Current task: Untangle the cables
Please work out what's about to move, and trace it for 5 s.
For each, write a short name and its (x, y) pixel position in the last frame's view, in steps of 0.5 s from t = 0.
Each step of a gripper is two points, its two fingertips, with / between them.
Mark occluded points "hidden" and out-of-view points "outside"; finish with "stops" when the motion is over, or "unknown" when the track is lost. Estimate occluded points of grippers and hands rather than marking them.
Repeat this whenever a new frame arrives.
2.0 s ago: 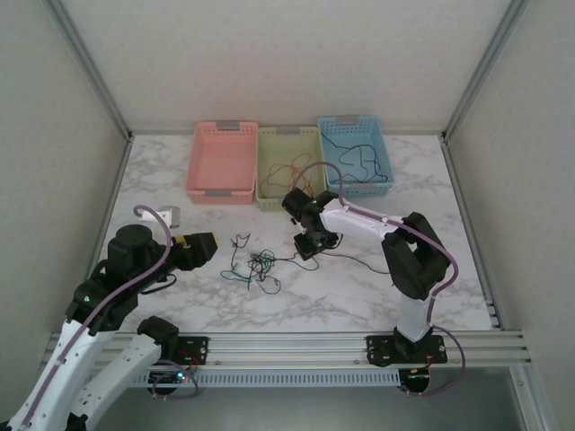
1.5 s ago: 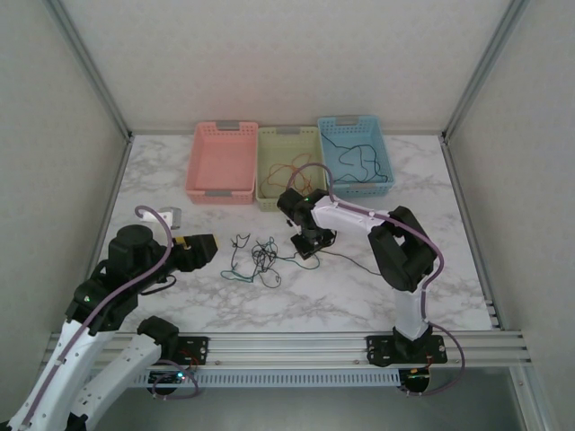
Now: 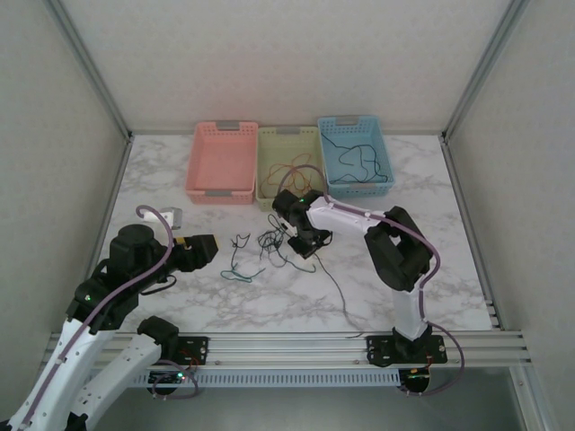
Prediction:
long black cable: (310, 260) (308, 248) (306, 241) (303, 232) (301, 225) (296, 212) (281, 195) (273, 189) stops
curly black cable: (271, 242) (271, 232) (268, 228) (267, 226) (269, 221) (264, 209) (243, 198) (234, 214) (234, 214) (236, 218) (236, 221)
looped black cable: (269, 239) (269, 229) (265, 224) (262, 221) (263, 218) (260, 207) (239, 196) (233, 205) (234, 202) stops
long green cable: (282, 248) (277, 234) (272, 228) (274, 228) (275, 219) (273, 203) (247, 189) (242, 226) (241, 214) (242, 213) (242, 226)
robot's left gripper: (191, 238)/(215, 237) (197, 240)/(220, 238) (235, 236)/(254, 235) (253, 221)/(271, 216) (245, 223)/(263, 219) (196, 208)/(220, 215) (189, 215)/(214, 228) (210, 222)/(232, 234) (220, 216)/(240, 228) (229, 197)/(248, 207) (240, 193)/(240, 193)
robot's right gripper: (310, 251)/(312, 250) (313, 231)/(313, 231) (307, 229)/(307, 229) (303, 222)/(303, 222) (300, 218)/(300, 217) (300, 206)/(300, 206) (287, 193)/(287, 193) (283, 191)/(284, 190) (280, 194)/(280, 193) (274, 193)/(274, 193) (272, 195)/(273, 195)

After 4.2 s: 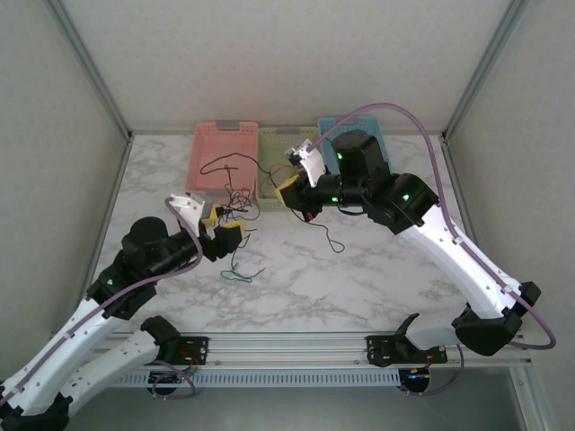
long black cable: (270, 190) (267, 193) (273, 191) (309, 171) (308, 181) (272, 211) (261, 212) (294, 178) (328, 145) (362, 111) (364, 145)
curly black cable: (234, 214) (237, 221) (234, 222) (228, 225) (219, 233) (227, 238) (229, 238) (225, 240) (222, 242) stops
looped black cable: (234, 201) (232, 199) (229, 200) (228, 206) (228, 207) (229, 211) (227, 218) (223, 220) (219, 222) stops
long green cable: (241, 209) (243, 215) (241, 233) (246, 233) (253, 247) (258, 249) stops
robot's left gripper: (224, 209)/(244, 221) (235, 191)/(248, 198) (234, 199)/(234, 199) (212, 216)/(212, 216) (206, 223)/(206, 223) (220, 217)/(221, 217) (225, 214)/(225, 215) (213, 220)/(214, 220) stops
robot's right gripper: (278, 193)/(278, 192) (273, 196)/(273, 195) (277, 189)/(277, 189) (321, 152)/(321, 152) (326, 162)/(326, 162) (279, 193)/(280, 193) (260, 190)/(261, 190) (317, 135)/(317, 135) (359, 94)/(359, 94) (373, 94)/(373, 94) (376, 131)/(376, 131)

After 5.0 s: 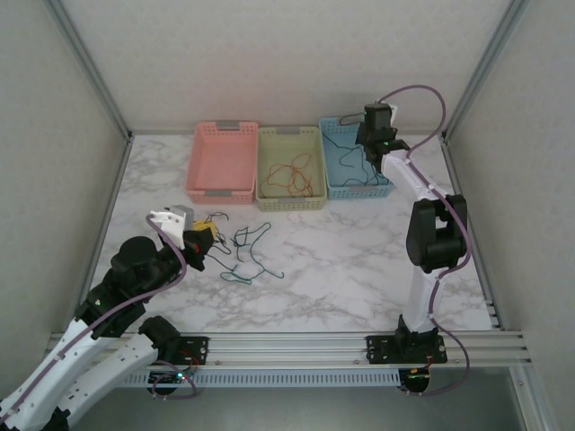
long black cable: (364, 145) (361, 163) (359, 163) (360, 160) (363, 160) stops
curly black cable: (218, 244) (218, 244) (218, 244) (218, 244) (219, 246) (220, 247) (230, 257) (234, 260) (268, 230) (277, 209) (266, 204)
looped black cable: (215, 224) (215, 224) (215, 224) (215, 224) (217, 225) (218, 226) (235, 233) (239, 241) (268, 220) (274, 207) (263, 206)
robot's left gripper: (212, 223)/(212, 223) (212, 223)/(212, 223) (212, 223)/(212, 223) (212, 223)/(212, 223) (212, 223)/(212, 223) (215, 224)/(216, 225) (225, 234)/(225, 234) (232, 239)/(232, 239) (210, 223)/(232, 249) (222, 234)/(244, 248) (234, 227)/(254, 239)
robot's right gripper: (376, 131)/(376, 131) (370, 149)/(370, 149) (365, 155)/(365, 155) (352, 140)/(368, 142) (359, 122)/(377, 125) (342, 155)/(358, 158) (274, 228)/(283, 211) (244, 246)/(247, 232) (261, 217)/(261, 216) (271, 195)/(271, 195) (266, 175)/(266, 175)

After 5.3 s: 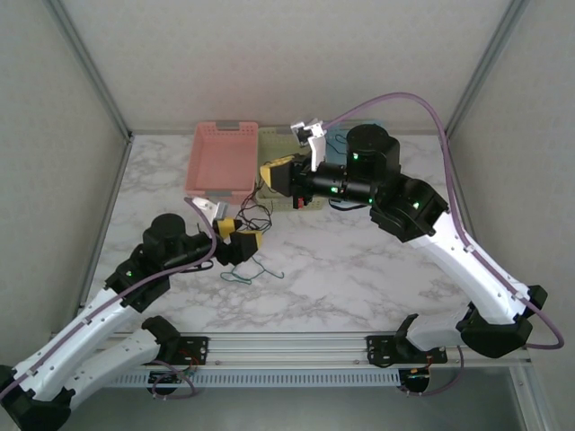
curly black cable: (258, 210) (269, 202) (268, 202) (267, 202) (266, 202) (268, 201) (269, 200) (267, 187) (393, 180) (352, 182) (341, 175)
looped black cable: (252, 211) (263, 206) (262, 206) (261, 206) (261, 205) (261, 205) (261, 205) (252, 197) (186, 195) (184, 201) (193, 205)
robot's left gripper: (243, 223)/(263, 234) (247, 222)/(264, 232) (249, 222)/(262, 230) (246, 221)/(262, 232) (243, 223)/(263, 234) (252, 227)/(261, 232) (256, 230)/(256, 230) (235, 223)/(235, 223) (161, 217)/(162, 217) (160, 223)/(160, 223) (168, 225)/(168, 225)
robot's right gripper: (263, 171)/(263, 171) (260, 173)/(260, 173) (257, 171)/(258, 171) (257, 172)/(257, 172) (257, 172)/(257, 172) (257, 173)/(257, 173) (257, 174)/(257, 174) (279, 162)/(279, 162) (402, 137)/(403, 137) (375, 148)/(375, 148) (358, 146)/(358, 146)

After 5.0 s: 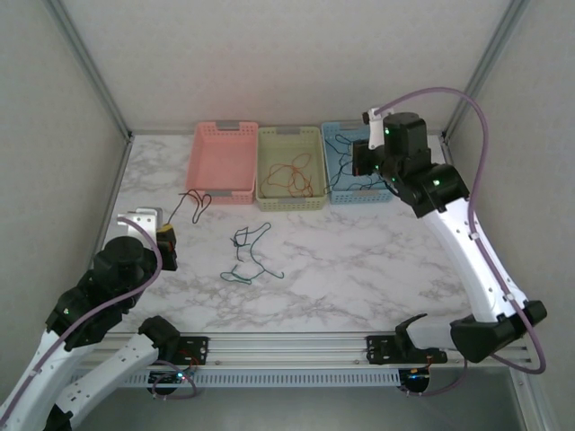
curly black cable: (341, 175) (358, 160) (358, 171) stops
looped black cable: (193, 205) (196, 206) (202, 207) (221, 212) (234, 216) (239, 216) (254, 201) (328, 158) (347, 158) (347, 163) (347, 167)
robot's left gripper: (168, 225)/(168, 225) (171, 226)/(171, 226) (177, 227)/(177, 227) (195, 228)/(195, 228) (210, 231)/(210, 231) (213, 232)/(213, 232) (191, 224)/(219, 235) (155, 230)/(192, 233) (153, 233)/(191, 234) (156, 235)/(193, 236) (163, 235)/(200, 237)
robot's right gripper: (358, 146)/(358, 146) (366, 122)/(366, 122) (354, 136)/(369, 138) (281, 175)/(296, 166) (248, 230)/(256, 210) (240, 228)/(242, 221) (251, 204)/(252, 203) (342, 146)/(343, 145) (354, 147)/(358, 148) (348, 147)/(368, 149) (338, 178)/(354, 179)

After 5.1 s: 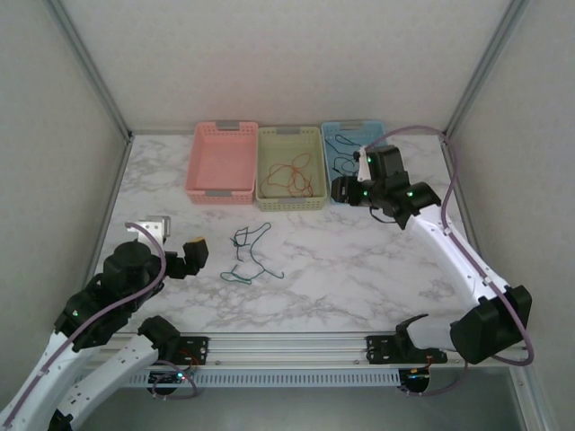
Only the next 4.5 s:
long green cable: (258, 249) (258, 249) (258, 249) (258, 249) (256, 251) (254, 244) (250, 224) (243, 200) (237, 175) (222, 151)
robot's right gripper: (335, 189)/(350, 190) (305, 223)/(319, 221) (267, 265)/(280, 260) (258, 268)/(269, 264) (261, 270)/(264, 269) (261, 260)/(261, 260) (262, 257)/(263, 256) (269, 243)/(269, 243) (248, 202)/(248, 202) (226, 167)/(227, 167)

